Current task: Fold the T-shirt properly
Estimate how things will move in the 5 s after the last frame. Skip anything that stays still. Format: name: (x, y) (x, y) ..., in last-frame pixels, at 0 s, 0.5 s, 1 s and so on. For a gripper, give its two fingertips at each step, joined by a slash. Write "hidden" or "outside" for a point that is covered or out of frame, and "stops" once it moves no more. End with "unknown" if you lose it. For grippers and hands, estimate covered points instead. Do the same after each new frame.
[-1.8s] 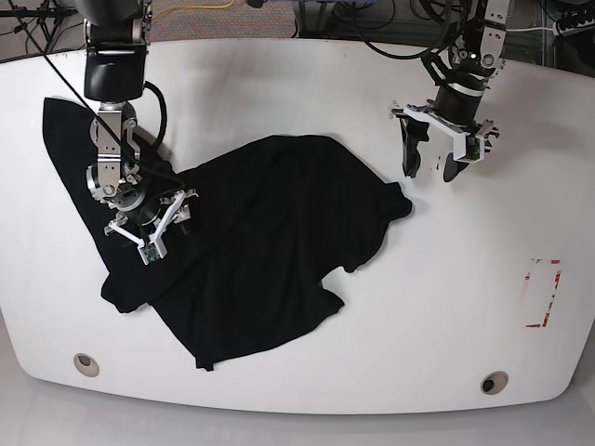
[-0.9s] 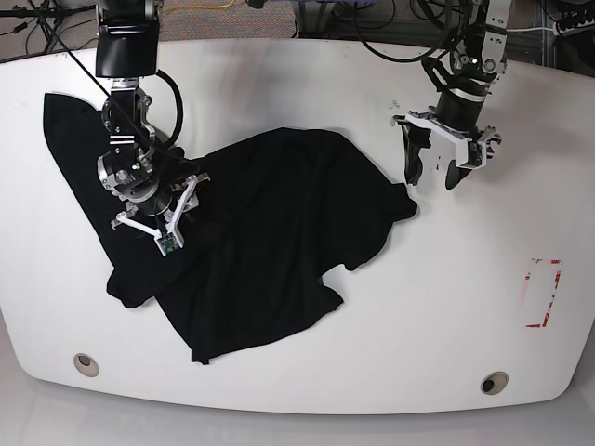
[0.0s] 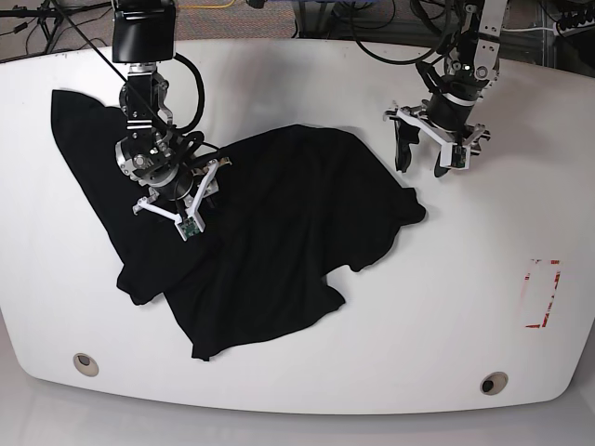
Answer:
black T-shirt: (240, 225) (240, 225) (240, 225) (240, 225) (240, 225) (240, 225) (240, 225) (238, 229) (236, 230) (230, 235) (239, 265)
robot's left gripper: (437, 183)/(404, 178) (443, 193)/(410, 188) (467, 198)/(434, 195) (495, 197)/(461, 198) (516, 193)/(483, 195) (517, 186)/(484, 188) (516, 182)/(483, 184) (516, 182)/(483, 184) (516, 183)/(483, 185) (502, 178)/(470, 178) (469, 175)/(437, 173)
robot's right gripper: (213, 209)/(192, 218) (211, 211)/(190, 220) (227, 244)/(204, 255) (323, 253)/(285, 281) (353, 268)/(319, 294) (341, 275)/(308, 298) (331, 275)/(297, 296) (320, 270)/(291, 284) (306, 278)/(303, 279) (303, 316)/(300, 318) (286, 379)/(282, 382)

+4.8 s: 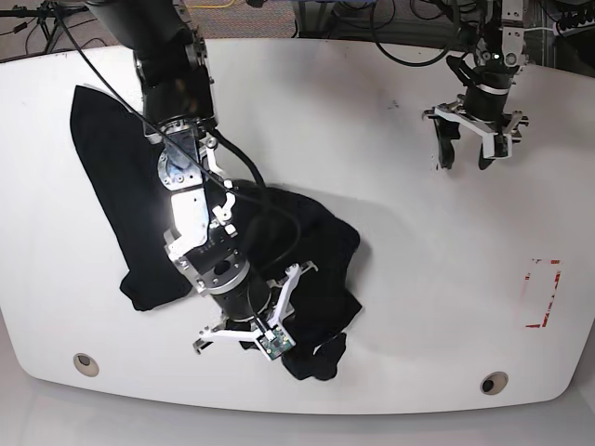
black T-shirt: (223, 242) (262, 300) (306, 345) (321, 358) (316, 351) (311, 345) (309, 345) (310, 351) (308, 353) (299, 352) (296, 340)
robot's left gripper: (481, 174)/(448, 173) (460, 175)/(427, 174) (457, 177)/(424, 176) (422, 203)/(388, 200) (387, 236)/(355, 234) (325, 233)/(294, 223) (309, 223)/(280, 209) (295, 231)/(267, 218) (285, 225)/(284, 225) (340, 236)/(339, 236) (460, 255)/(459, 255)
robot's right gripper: (289, 353)/(286, 355) (298, 443)/outside outside outside outside outside outside outside outside outside outside

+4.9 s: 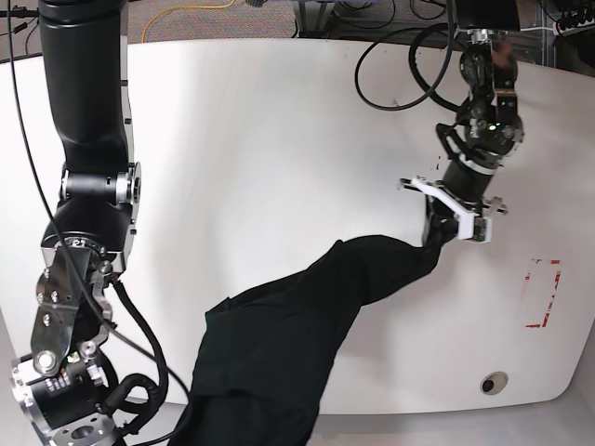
black T-shirt: (290, 340) (321, 339) (356, 337) (349, 327) (338, 316) (314, 286) (318, 219) (331, 189) (335, 181) stops
robot's left gripper: (436, 255)/(435, 254) (536, 275)/(535, 275) outside outside outside (582, 305)/(580, 305) (545, 179)/(544, 179) (547, 129)/(546, 129) (552, 129)/(551, 129) stops
robot's right gripper: outside outside outside (80, 431)/(78, 431) (68, 435)/(66, 435) (86, 328)/(83, 328) (116, 221)/(114, 221) (138, 172)/(130, 172) (158, 179)/(116, 181) (173, 227)/(131, 229) (193, 235)/(155, 240)

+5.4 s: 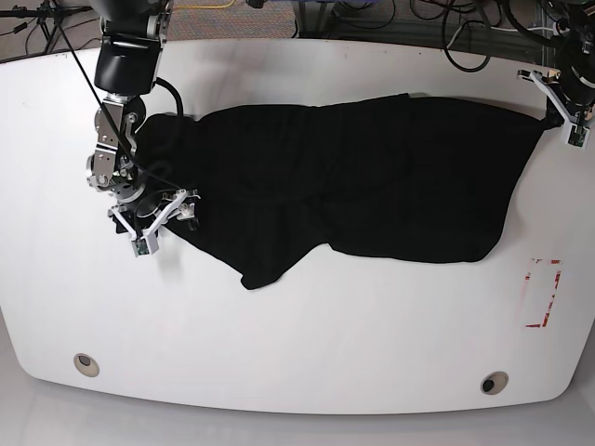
black T-shirt: (335, 181) (335, 181) (335, 181) (334, 184) (325, 199) (333, 265) (342, 332) (341, 383) (317, 377) (326, 381) (324, 387)
robot's left gripper: (552, 131)/(551, 131) (553, 138)/(552, 137) (548, 142)/(547, 141) (550, 152)/(549, 152) (546, 186)/(545, 185) (581, 259)/(580, 259) (590, 375)/(589, 374) outside outside outside outside
robot's right gripper: (199, 230)/(161, 235) (212, 231)/(174, 237) (215, 231)/(192, 236) (197, 231)/(194, 232) (168, 262)/(165, 263) (139, 328)/(136, 329) (93, 425)/(89, 426) outside outside outside outside

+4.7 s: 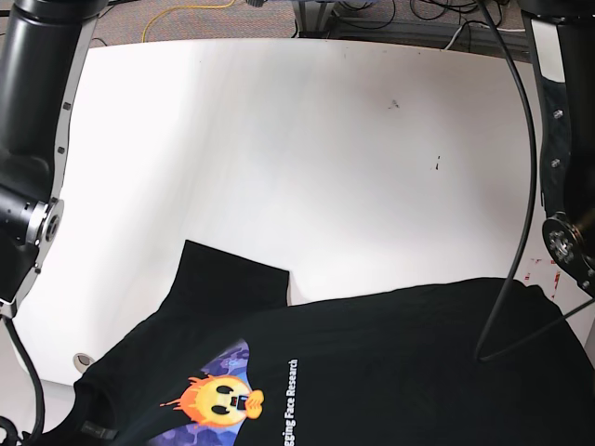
black T-shirt: (330, 383) (321, 390) (311, 374) (307, 320) (310, 267) (325, 218) (335, 193) (332, 196) stops
robot's left gripper: outside outside outside (582, 383)/(581, 383) (553, 228)/(552, 228) (557, 134)/(556, 134) (542, 130)/(541, 129) (535, 174)/(534, 173) (521, 182)/(520, 181) (527, 197)/(503, 184) (549, 239)/(520, 224)
robot's right gripper: outside outside outside (48, 408)/(44, 409) (86, 276)/(83, 277) (116, 176)/(113, 177) (140, 133)/(137, 134) (140, 139)/(137, 140) (140, 143)/(138, 144) (153, 145)/(126, 153) (168, 164)/(115, 182)

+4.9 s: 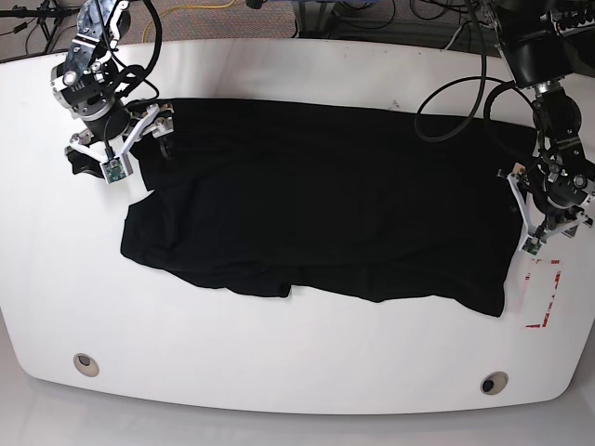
black T-shirt: (331, 198) (331, 198) (331, 198) (332, 195) (334, 179) (342, 160) (350, 152) (351, 151) (350, 152) (346, 153) (330, 157)
robot's left gripper: (541, 229)/(513, 214) (543, 217)/(513, 202) (514, 170)/(504, 165) (508, 157)/(499, 152) (507, 119)/(497, 113) (518, 98)/(508, 92) (525, 123)/(515, 117) (534, 136)/(523, 130) stops
robot's right gripper: (166, 163)/(113, 181) (180, 155)/(135, 168) (152, 150)/(137, 154) (139, 138)/(127, 140) (131, 114)/(120, 117) (125, 107)/(113, 111) (134, 160)/(92, 171) (160, 175)/(122, 183) (154, 191)/(137, 194) (144, 194)/(139, 196) (126, 214)/(123, 216)

